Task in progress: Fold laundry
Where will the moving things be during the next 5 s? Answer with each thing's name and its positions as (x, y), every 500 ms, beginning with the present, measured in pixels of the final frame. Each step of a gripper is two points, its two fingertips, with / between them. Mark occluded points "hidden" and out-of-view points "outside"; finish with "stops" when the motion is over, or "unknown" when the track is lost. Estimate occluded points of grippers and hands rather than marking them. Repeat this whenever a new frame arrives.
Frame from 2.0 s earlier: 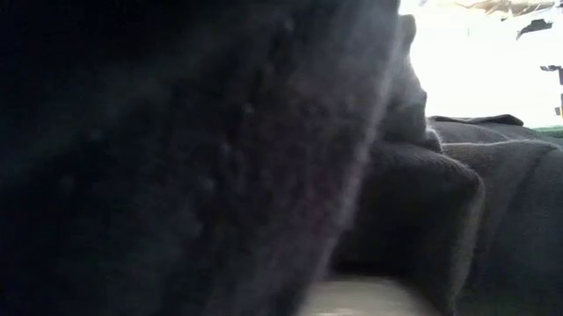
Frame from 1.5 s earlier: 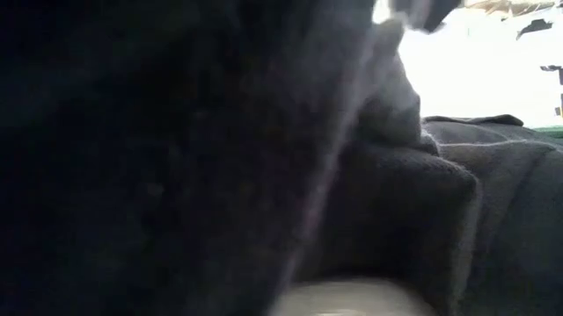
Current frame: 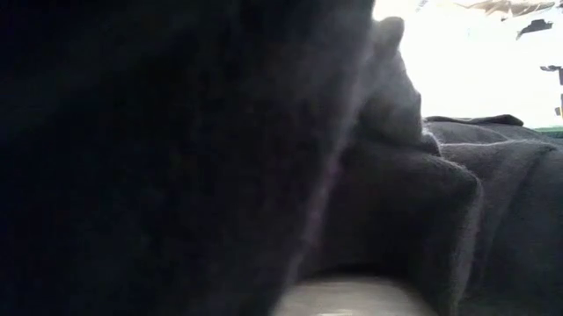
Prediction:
black garment: (251, 167) (251, 167) (252, 167) (246, 169) (251, 206) (256, 176) (249, 162) (225, 171) (206, 180) (198, 184) (198, 184)
robot's right gripper: outside outside outside outside outside outside (507, 54)/(506, 54) (408, 93)/(407, 92) (446, 91)/(439, 88) (516, 62)/(510, 62) (513, 121)/(505, 102)

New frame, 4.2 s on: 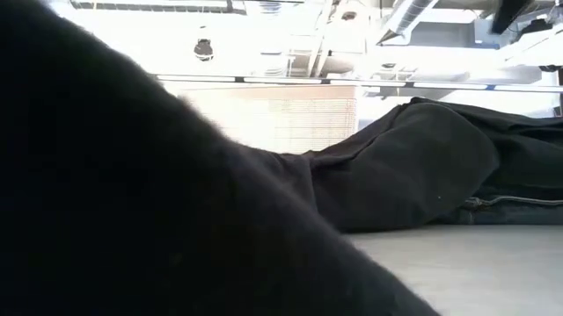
black garment: (198, 184) (198, 184) (198, 184) (198, 184) (199, 183) (199, 182) (200, 182) (200, 182) (200, 185) (200, 192) (191, 162)
robot's right gripper: (492, 41)/(485, 48) (512, 107)/(504, 93) (519, 123)/(508, 103) (502, 136)/(495, 119) (489, 87)/(488, 85) (453, 83)/(452, 83) (443, 94)/(442, 94) stops

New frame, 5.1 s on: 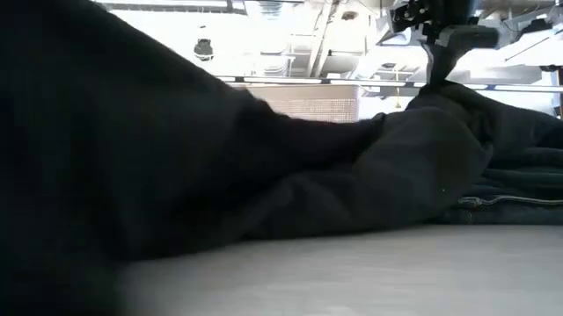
black garment: (189, 154) (189, 146) (193, 145) (209, 166) (222, 180) (242, 190) (242, 190) (242, 190) (238, 193) (233, 197) (229, 202)
robot's right gripper: (436, 90)/(436, 90) (416, 86)/(416, 86) (415, 89)/(414, 89) (412, 97)/(412, 97) (409, 117)/(407, 115) (426, 101)/(419, 95) (411, 36)/(400, 44) outside (137, 165)/(153, 155) (236, 251)/(235, 243) (310, 272)/(304, 268)

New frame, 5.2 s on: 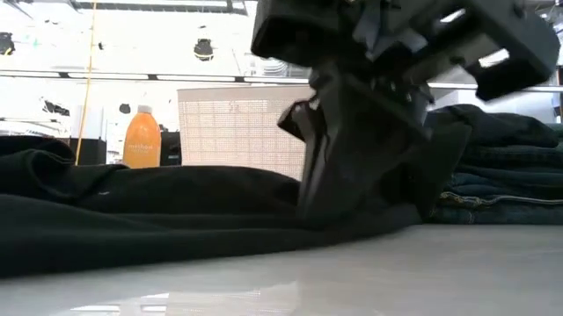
black garment: (229, 205) (229, 205) (238, 195) (246, 205) stops
robot's right gripper: (317, 237)/(310, 235) (266, 95)/(260, 101) (406, 83)/(400, 88) (379, 59)/(371, 73) (100, 45)/(117, 65) (52, 89)/(77, 101) (72, 111)/(94, 121) (82, 123)/(103, 132) (93, 133)/(112, 141) (65, 107)/(89, 124) (310, 67)/(301, 82)

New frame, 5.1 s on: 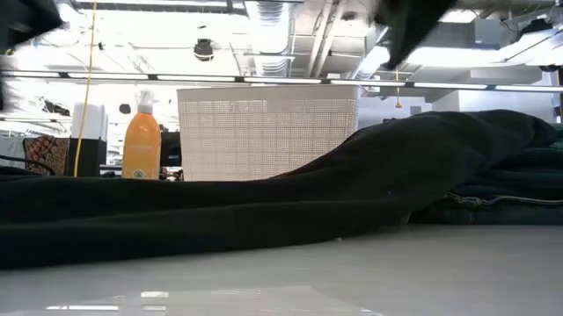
black garment: (246, 205) (246, 205) (246, 205) (248, 204) (247, 194) (254, 193) (254, 193) (233, 193) (190, 185) (166, 197) (172, 204)
robot's left gripper: outside (144, 146)/(127, 144) (158, 137)/(143, 133) (166, 135)/(154, 131) (204, 137)/(202, 132) (286, 192)/(292, 190) (363, 197)/(373, 199) (268, 165)/(269, 167) (124, 26)/(121, 20) (124, 4)/outside (96, 27)/(87, 17)
robot's right gripper: (376, 60)/(364, 72) (443, 101)/(453, 108) (455, 115)/(468, 128) (444, 112)/(449, 119) (418, 69)/(419, 71) (415, 40)/(415, 42) outside outside outside outside (154, 4)/(174, 53)

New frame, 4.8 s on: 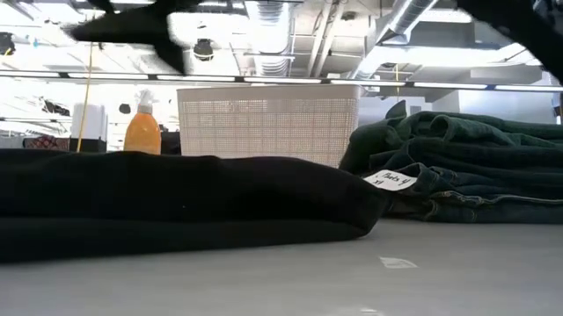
black garment: (172, 204) (172, 204) (166, 206) (157, 208) (148, 205) (131, 201) (149, 217) (154, 221) (161, 226) (175, 235) (180, 237)
robot's left gripper: (125, 9)/(122, 2) (101, 97)/(91, 90) (54, 194)/(33, 187) (0, 140)/outside outside outside stops
robot's right gripper: outside (245, 83)/(257, 103) (212, 167)/(213, 168) (220, 229)/(221, 229) (228, 219)/(229, 219) (234, 212)/(234, 212) (234, 194)/(235, 195) (236, 100)/(236, 101) (201, 175)/(201, 176) (395, 253)/(392, 253) (289, 97)/(289, 99)

